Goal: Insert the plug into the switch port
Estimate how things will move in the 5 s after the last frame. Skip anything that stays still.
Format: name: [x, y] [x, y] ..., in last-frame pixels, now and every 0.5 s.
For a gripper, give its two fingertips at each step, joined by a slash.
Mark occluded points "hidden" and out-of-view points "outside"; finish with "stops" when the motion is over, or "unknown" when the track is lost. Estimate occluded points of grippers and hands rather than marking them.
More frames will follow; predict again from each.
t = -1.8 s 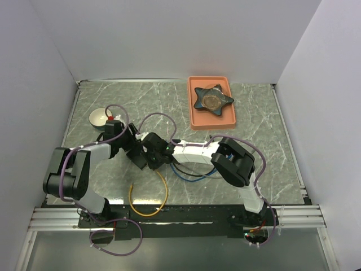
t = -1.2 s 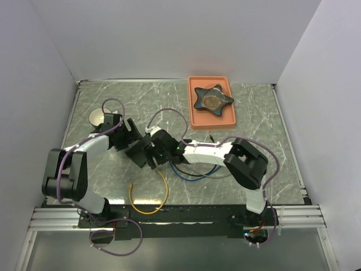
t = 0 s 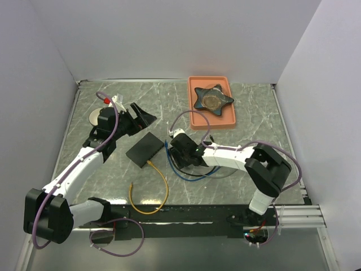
grey cable: [217, 170] [217, 170] [218, 176] [215, 170] [207, 163] [204, 162] [204, 161] [204, 158] stops
robot's left gripper: [143, 124]/[155, 117] [143, 124]/[155, 117] [142, 124]/[154, 117] [144, 123]/[157, 117] [158, 121]/[166, 122] [168, 126]/[172, 130] [174, 128]/[175, 129] [174, 124]/[174, 125] stops
robot's right gripper: [179, 163]/[188, 158] [180, 163]/[183, 161] [185, 157]/[185, 157] [178, 140]/[178, 140] [175, 142]/[175, 142] [175, 141]/[175, 141] [175, 139]/[175, 139] [173, 138]/[186, 127] [169, 131]/[178, 125] [172, 130]/[176, 128] [173, 130]/[174, 129]

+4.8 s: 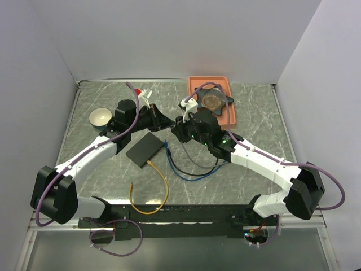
grey cable: [204, 156] [203, 157] [203, 157] [201, 162] [200, 168] stops
robot's left gripper: [174, 122]/[175, 122] [174, 123]/[175, 122] [153, 122]/[168, 117] [134, 124]/[149, 116] [129, 136]/[144, 127] [131, 142]/[146, 133] [133, 143]/[147, 135] [135, 143]/[148, 135] stops
robot's right gripper: [172, 130]/[175, 129] [173, 130]/[174, 129] [173, 130]/[174, 130] [169, 138]/[169, 138] [158, 155]/[159, 154] [158, 164]/[158, 164] [158, 165]/[158, 165] [159, 163]/[159, 163] [157, 161]/[158, 161] stops

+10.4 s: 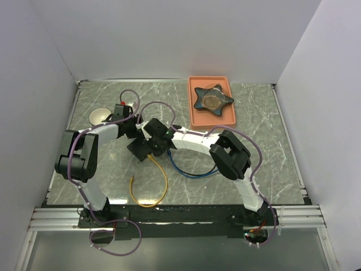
blue cable: [196, 165] [196, 165] [196, 165] [196, 165] [196, 165] [196, 165] [197, 163] [203, 160] [217, 140] [191, 152] [186, 155]
robot's left gripper: [141, 137]/[149, 135] [134, 144]/[149, 139] [126, 135]/[142, 128] [122, 125]/[136, 120] [125, 124]/[138, 119] [129, 125]/[141, 120] [128, 125]/[141, 119] [128, 125]/[140, 119] [128, 126]/[141, 120] [129, 126]/[142, 121] [143, 125]/[153, 124]
robot's right gripper: [156, 154]/[156, 153] [152, 153]/[157, 149] [151, 146]/[165, 135] [166, 138]/[182, 131] [165, 146]/[180, 139] [163, 146]/[174, 141] [167, 144]/[167, 144] [176, 137]/[176, 137] [219, 117]/[219, 117] [165, 134]/[165, 133] [159, 145]/[160, 145]

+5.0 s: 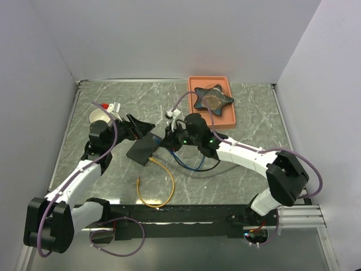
blue cable: [186, 155] [190, 153] [191, 152] [191, 153] [192, 152] [192, 151] [190, 152] [185, 150] [183, 150] stops
robot's left gripper: [144, 125]/[154, 124] [146, 123]/[155, 125] [146, 123]/[155, 126] [153, 126]/[161, 128] [161, 128]/[169, 130] [166, 129]/[172, 130] [171, 128]/[171, 128] [167, 126]/[167, 126] [164, 128]/[164, 129] [165, 131]/[165, 132] [165, 131]/[165, 132]
robot's right gripper: [160, 144]/[160, 144] [167, 143]/[167, 143] [168, 140]/[168, 140] [173, 137]/[173, 137] [172, 137]/[172, 137] [172, 136]/[173, 136] [171, 138]/[172, 138] [170, 138]/[181, 129] [165, 146]/[168, 136] [165, 142]/[165, 137] [165, 140]/[165, 139]

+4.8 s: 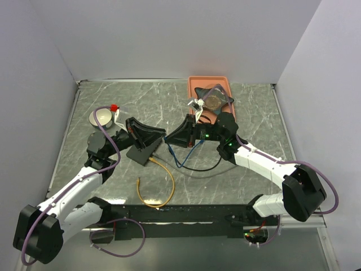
blue cable: [183, 152] [184, 153] [186, 153] [192, 153] [197, 154] [197, 154] [195, 154] stops
robot's left gripper: [165, 131]/[165, 132] [165, 131]/[165, 132] [151, 121]/[161, 125] [129, 126]/[145, 119] [129, 134]/[144, 126] [134, 137]/[146, 131] [137, 137]/[145, 133] [138, 138]/[145, 134] [138, 138]/[145, 134] [139, 138]/[146, 134] [141, 136]/[148, 134]
robot's right gripper: [165, 140]/[165, 139] [165, 140]/[165, 140] [168, 139]/[168, 139] [167, 138]/[167, 138] [166, 150]/[166, 150] [163, 152]/[163, 152] stops

